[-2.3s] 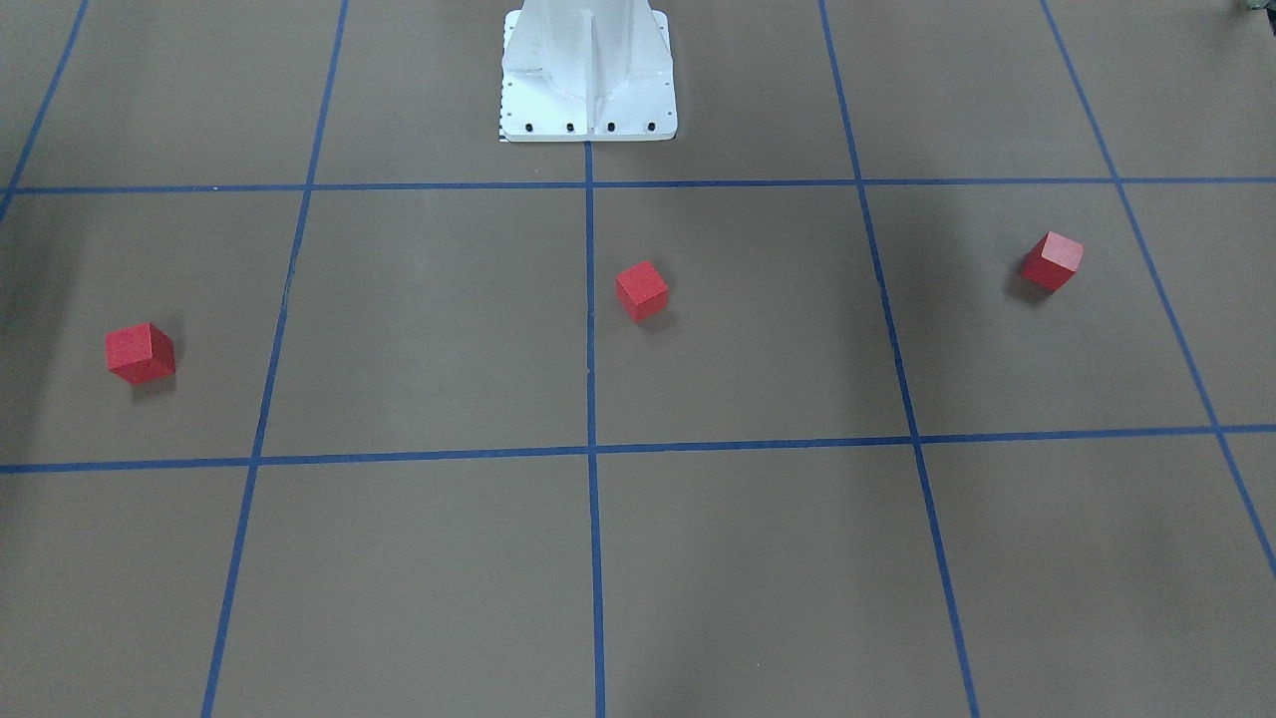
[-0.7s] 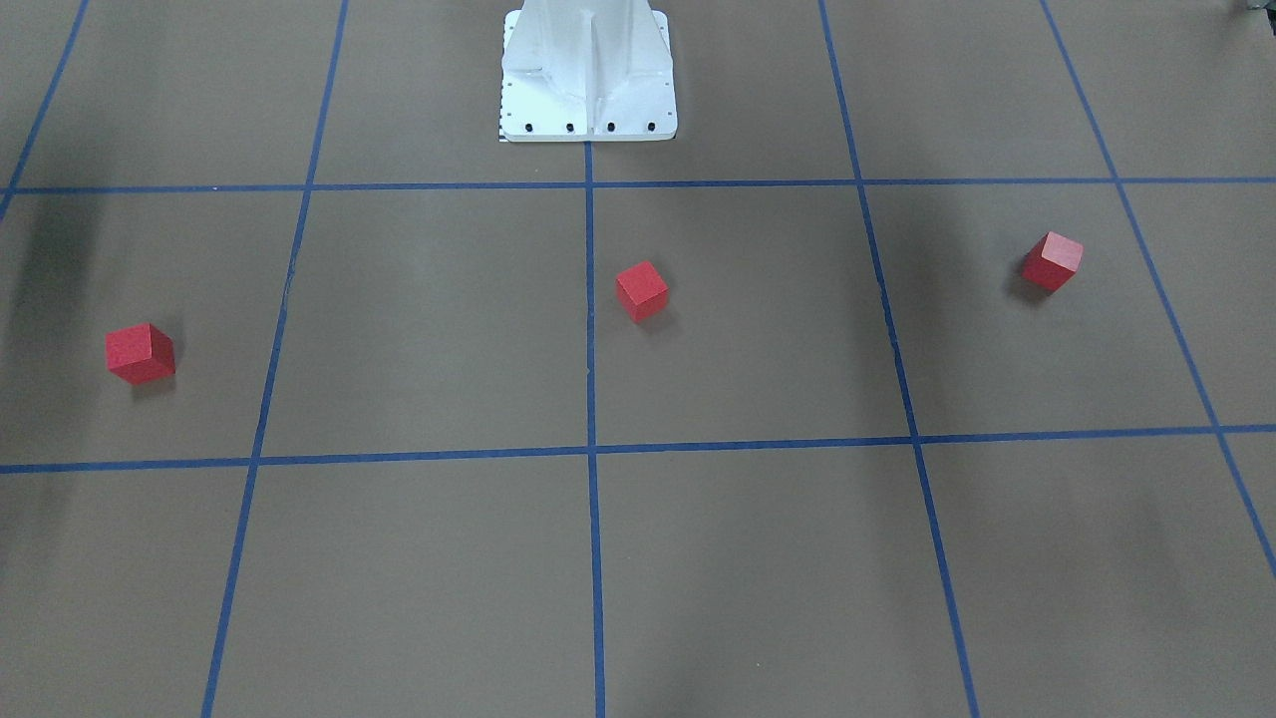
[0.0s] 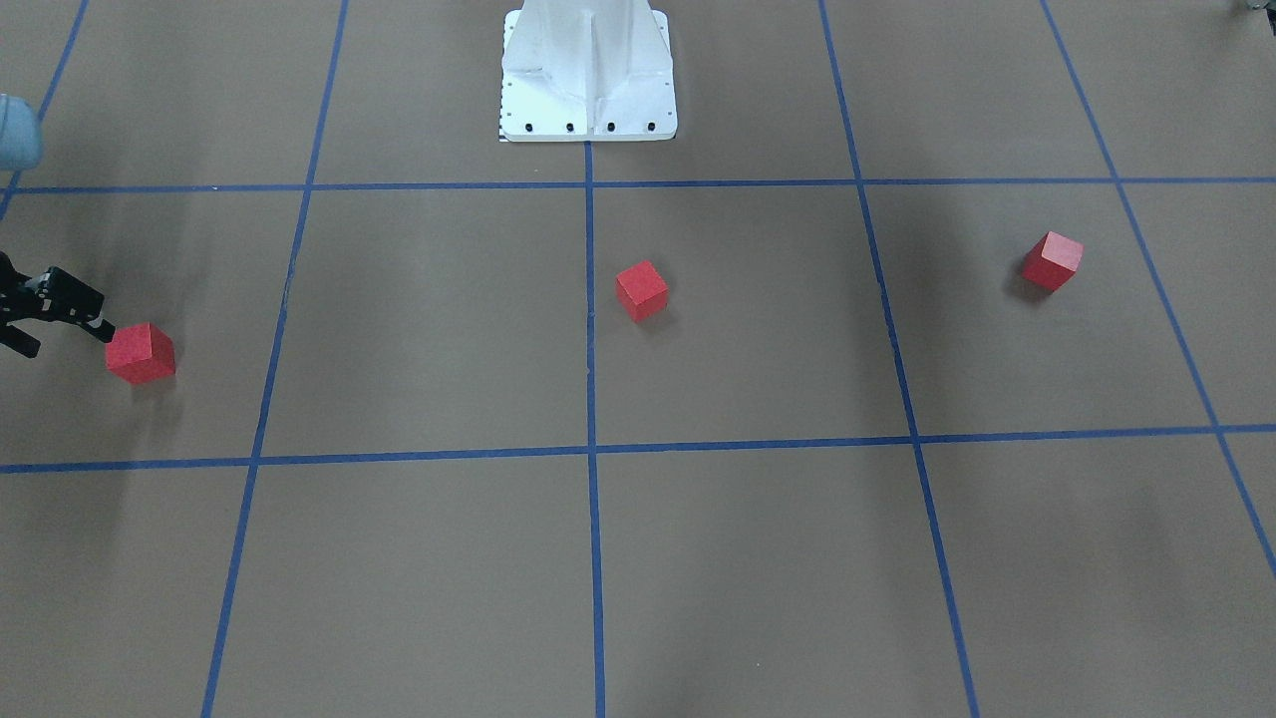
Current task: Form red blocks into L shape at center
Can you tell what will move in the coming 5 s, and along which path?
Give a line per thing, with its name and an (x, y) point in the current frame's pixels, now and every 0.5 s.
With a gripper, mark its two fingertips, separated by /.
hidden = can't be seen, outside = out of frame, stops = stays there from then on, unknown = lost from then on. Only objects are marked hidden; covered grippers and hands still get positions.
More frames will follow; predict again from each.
red cube: (140, 353) (140, 353) (151, 356) (163, 360) (293, 369) (414, 363) (513, 350) (588, 339) stops
robot's left gripper: outside outside outside outside outside outside outside outside outside (1183, 352)/(1121, 358) (911, 310)/(854, 325)
robot's right gripper: (108, 338)/(38, 352) (150, 334)/(83, 350) (163, 338)/(112, 352) (174, 343)/(132, 355) (307, 362)/(266, 369) (500, 340)/(458, 341) (599, 338)/(558, 337) (610, 332)/(569, 332) (623, 327)/(557, 328) (553, 334)/(481, 339) (384, 367)/(306, 375)

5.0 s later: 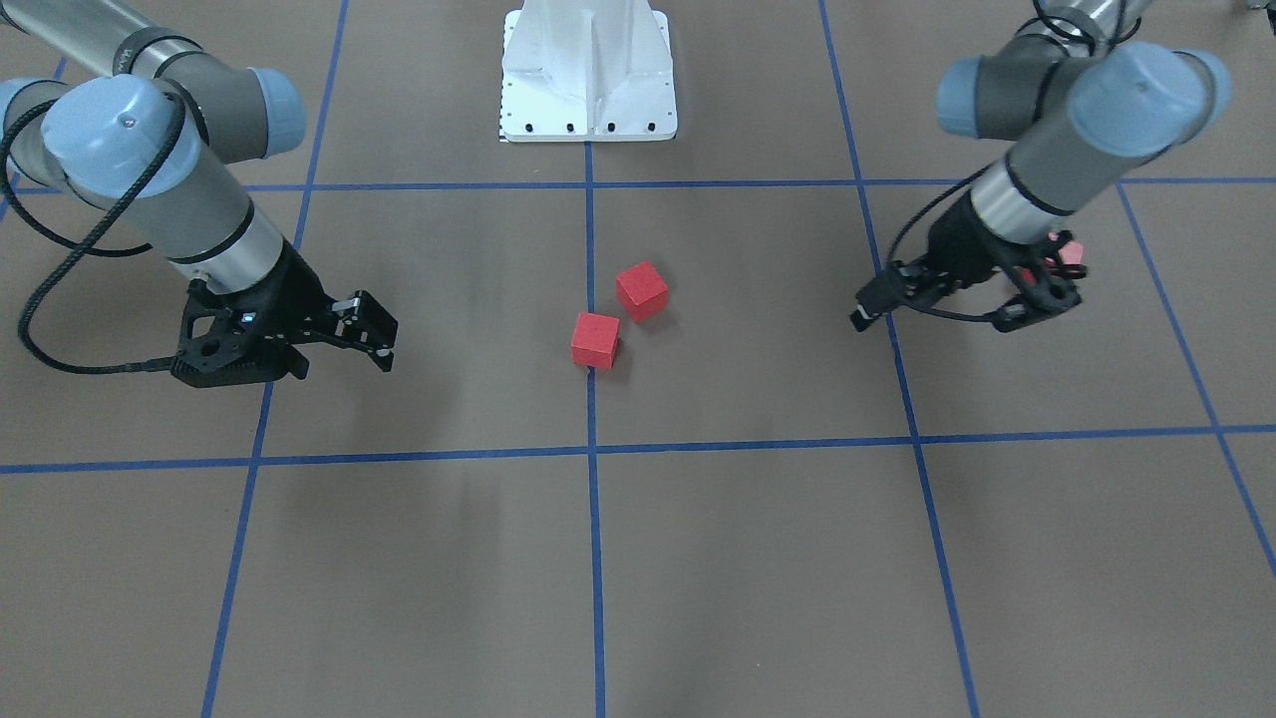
red cube: (642, 289) (642, 289) (642, 289) (643, 290) (644, 291) (636, 303) (618, 332) (600, 361) (593, 369) stops
robot's left gripper: (913, 310)/(857, 326) (711, 251)/(647, 264) (662, 247)/(600, 262) (666, 268)/(605, 285) (668, 276)/(613, 293) (658, 283)/(622, 293) (635, 295)/(595, 303) (611, 349)/(568, 353) (616, 374)/(573, 375) (608, 370)/(566, 371) (606, 364)/(565, 365)
robot's right gripper: (385, 367)/(307, 374) (330, 387)/(249, 394) (324, 392)/(244, 398) (323, 393)/(243, 399) (323, 393)/(243, 398) (323, 392)/(243, 398) (312, 384)/(232, 389) (305, 380)/(225, 385) stops

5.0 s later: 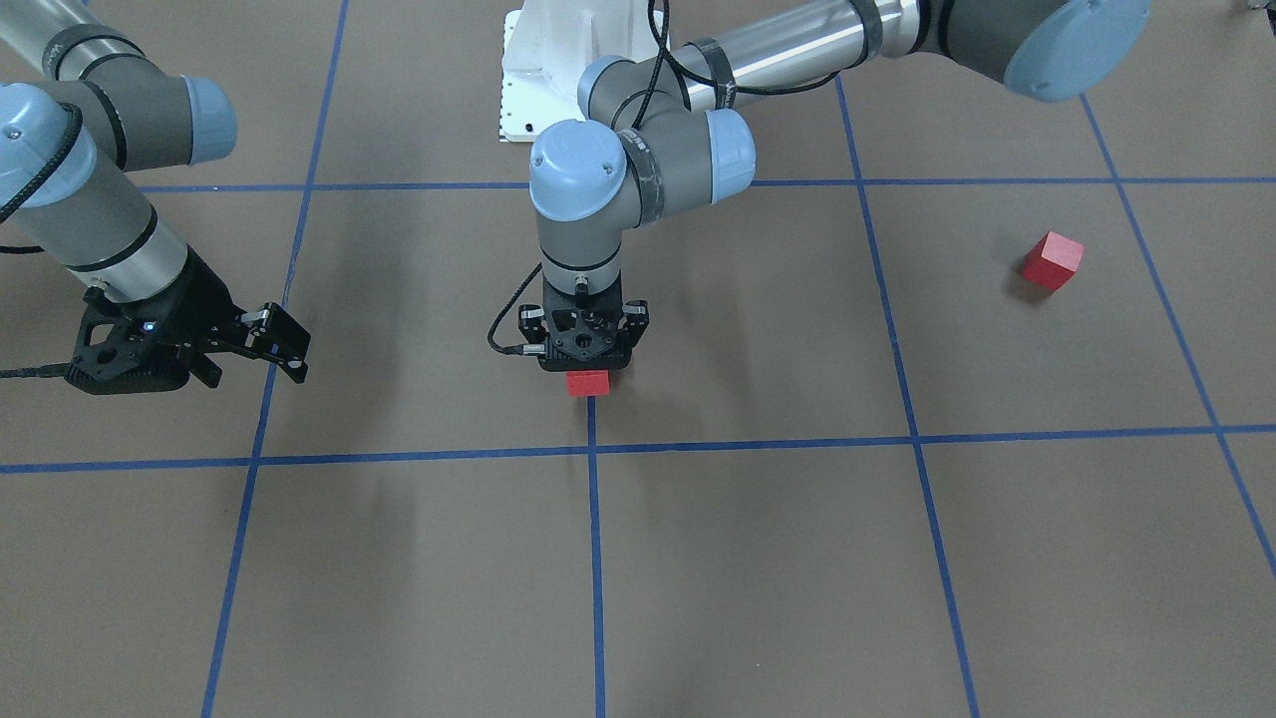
robot's left gripper: (606, 364)/(565, 365) (610, 365)/(569, 366) (613, 367)/(573, 369) (620, 370)/(579, 372) (622, 371)/(582, 373) (621, 370)/(581, 372) (636, 367)/(565, 371) (729, 334)/(655, 333) (982, 292)/(906, 276) (1124, 281)/(1051, 255) (1117, 279)/(1049, 253)

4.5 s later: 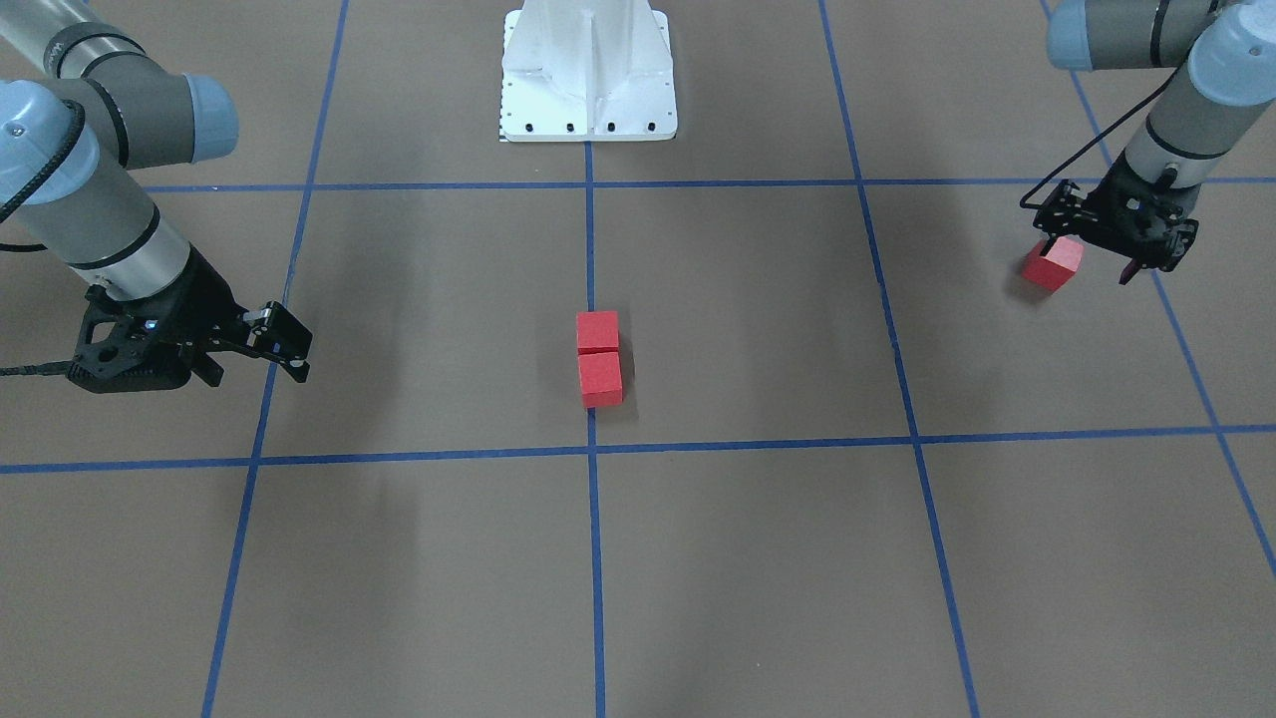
red cube: (1051, 261) (1051, 261) (1051, 261) (1051, 261) (1051, 261) (1036, 266) (983, 273) (868, 280) (769, 303) (708, 334) (674, 343)
robot's left gripper: (1121, 281)/(1047, 255) (1118, 279)/(1049, 253) (1108, 278)/(1043, 252) (1078, 273)/(1017, 247) (1082, 277)/(1021, 253) (1062, 274)/(1026, 260) (1018, 284)/(979, 281) (902, 277)/(869, 295) (783, 300)/(758, 330) (722, 320)/(706, 356) (690, 325)/(679, 364)

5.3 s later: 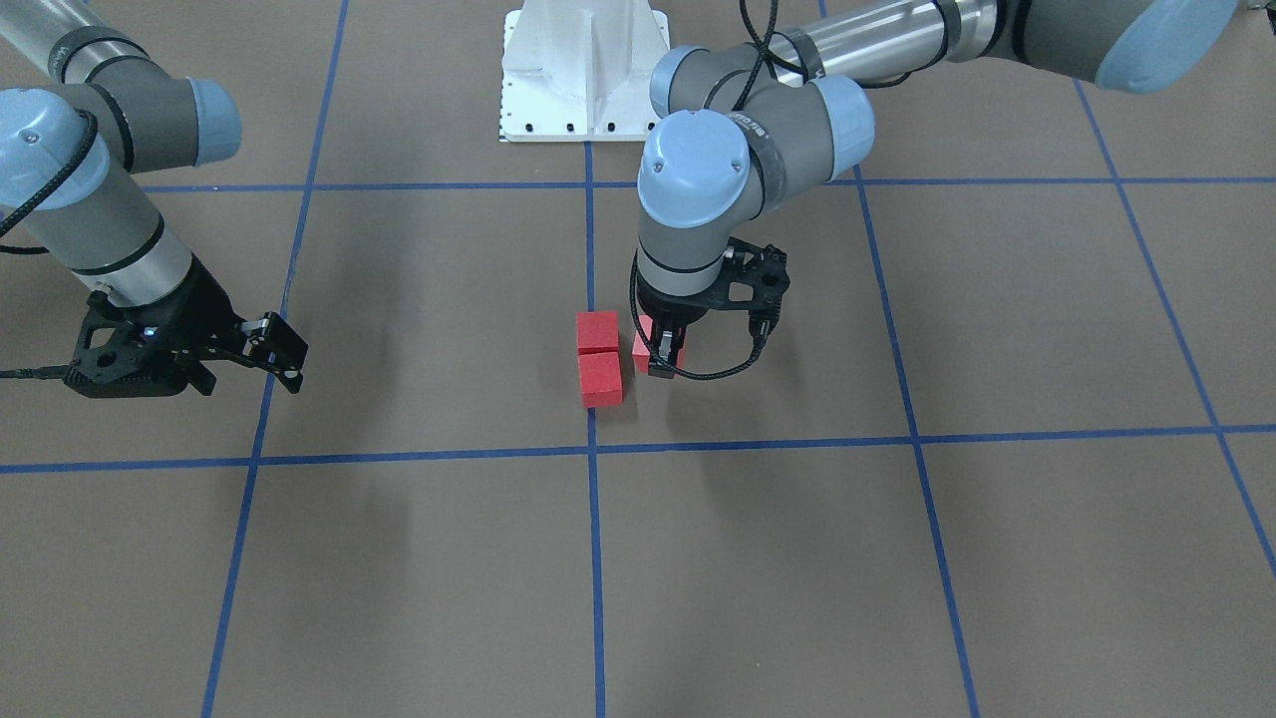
red cube: (656, 347) (653, 359) (650, 370) (651, 376) (651, 379) (648, 378) stops
robot's left gripper: (671, 332)/(664, 371) (654, 344)/(651, 382) (659, 356)/(663, 393) (663, 364)/(669, 400) (654, 368)/(659, 405) (652, 367)/(656, 404) (649, 365)/(653, 401) (648, 363)/(652, 400) (646, 361)/(650, 397) (645, 360)/(649, 396) (639, 342)/(643, 402)

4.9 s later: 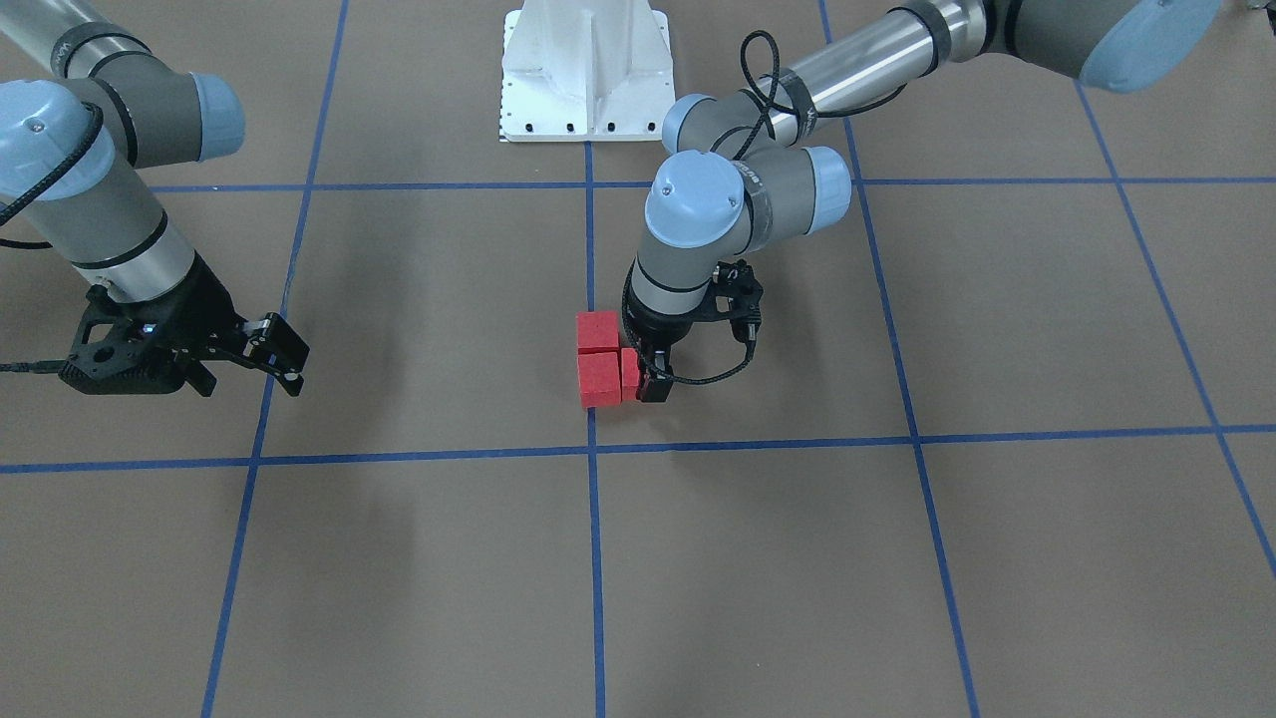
robot's left gripper: (640, 351)/(643, 398) (636, 338)/(640, 400) (712, 289)/(710, 349) (838, 239)/(815, 285) (1003, 231)/(961, 257) (1222, 244)/(1165, 252) outside outside outside outside outside
robot's right gripper: (297, 391)/(215, 392) (299, 392)/(218, 393) (298, 392)/(217, 393) (258, 384)/(176, 383) (67, 365)/outside outside outside outside outside outside outside

